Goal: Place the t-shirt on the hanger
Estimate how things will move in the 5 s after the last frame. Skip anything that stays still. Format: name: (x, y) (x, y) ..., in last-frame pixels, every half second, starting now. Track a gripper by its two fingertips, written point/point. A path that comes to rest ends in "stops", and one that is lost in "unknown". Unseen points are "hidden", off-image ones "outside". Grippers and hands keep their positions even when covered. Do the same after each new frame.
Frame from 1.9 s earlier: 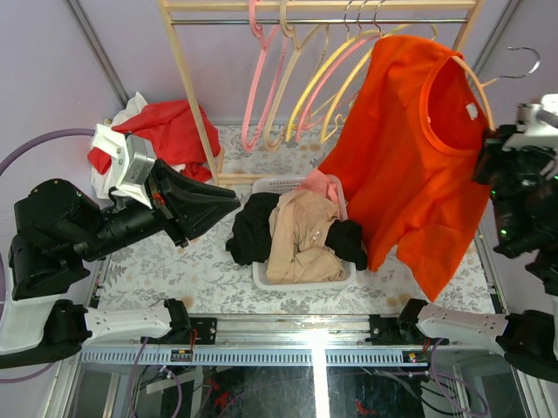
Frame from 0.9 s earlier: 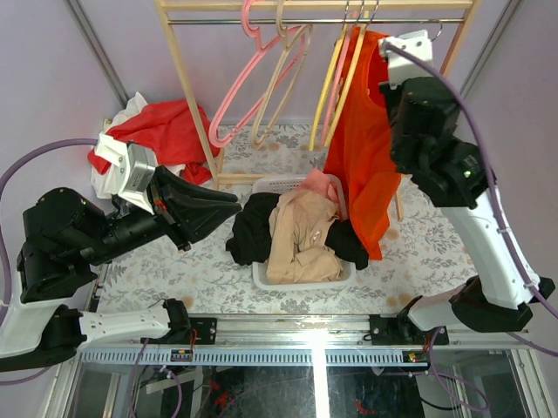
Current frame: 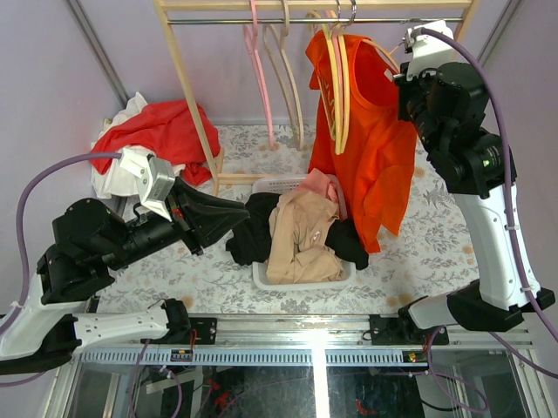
orange t-shirt: (366, 136) (364, 132) (359, 122) (369, 125) stops
peach hanger with metal hook: (373, 70) (373, 63) (373, 56) (386, 59) (390, 59) (391, 59) (391, 58) stops
pink hanger with metal hook: (336, 78) (339, 78) (337, 73) (339, 76) (337, 79) (334, 82) (331, 85) (327, 87) (324, 90) (321, 93) (317, 96)
robot's left gripper: (251, 204)/(252, 207) (254, 203)/(255, 206) (263, 203)/(265, 205) (272, 202)/(274, 204) (274, 201)/(276, 204) (254, 186)/(256, 188) (245, 186)/(247, 187) (245, 187)/(247, 188) (251, 187)/(252, 189) (259, 189)/(260, 190) (261, 189)/(262, 191)
robot's right gripper: (402, 82)/(404, 82) (402, 76)/(405, 75) (401, 78)/(403, 78) (417, 83)/(422, 82) (416, 81)/(442, 79) (393, 92)/(427, 91) (339, 68)/(363, 70) (302, 91)/(325, 87) (356, 77)/(376, 76) (374, 69)/(392, 72) (369, 73)/(392, 76)

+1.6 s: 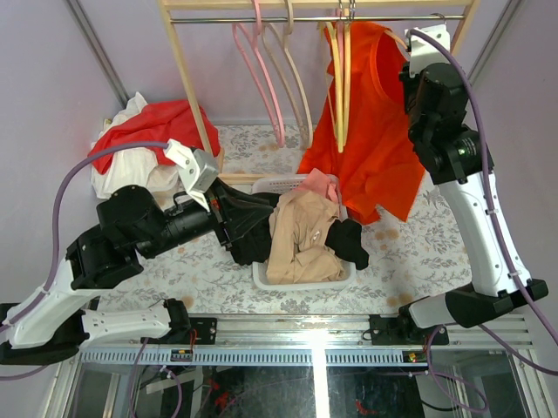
yellow hanger: (334, 80) (332, 80) (331, 80) (329, 80) (328, 80) (326, 80) (325, 80) (323, 80) (322, 80) stops
pink hanger with metal hook: (340, 77) (337, 79) (333, 82) (330, 85) (327, 88) (323, 91) (320, 94) (316, 96) (313, 99) (310, 102) (306, 105)
yellow hanger: (346, 78) (345, 78) (344, 78) (342, 78) (341, 78) (340, 78) (338, 78) (337, 78) stops
robot's left gripper: (273, 202)/(275, 204) (274, 201)/(275, 203) (250, 185)/(252, 187) (245, 186)/(247, 187) (246, 187)/(248, 188) (252, 188)/(254, 189) (260, 189)/(261, 190) (261, 190)/(262, 191) (252, 190)/(253, 191) (246, 190)/(247, 192) (243, 192)/(245, 193)
robot's right gripper: (417, 83)/(431, 81) (421, 80)/(448, 79) (377, 97)/(406, 96) (324, 63)/(347, 63) (310, 91)/(334, 87) (360, 76)/(377, 76) (378, 68)/(396, 71) (366, 76)/(392, 79) (361, 52)/(384, 54) (332, 65)/(350, 69) (323, 58)/(328, 60)

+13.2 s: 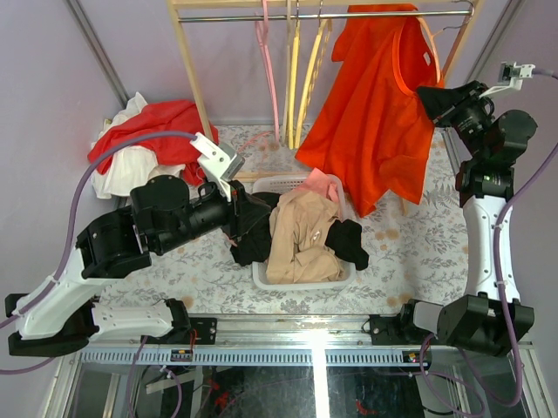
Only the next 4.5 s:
orange t-shirt: (377, 113) (381, 116) (385, 118) (389, 120) (392, 123) (396, 125) (400, 127) (404, 130) (408, 132) (412, 134)
peach hanger with metal hook: (413, 49) (416, 50) (419, 51) (421, 52) (424, 53) (426, 53) (429, 54) (432, 55) (434, 56) (437, 57)
robot's left gripper: (270, 203)/(272, 204) (268, 204)/(270, 205) (268, 205)/(269, 206) (269, 207)/(271, 209) (270, 208)/(272, 210) (270, 207)/(272, 209) (270, 204)/(272, 206) (269, 201)/(273, 203) (259, 201)/(275, 206) (232, 220)/(251, 219)
robot's right gripper: (421, 87)/(423, 88) (429, 74)/(432, 74) (434, 75)/(437, 75) (435, 83)/(438, 83) (433, 86)/(436, 87) (439, 83)/(443, 84) (429, 81)/(455, 85) (449, 54)/(488, 61) (420, 108)/(452, 110) (373, 152)/(395, 149)

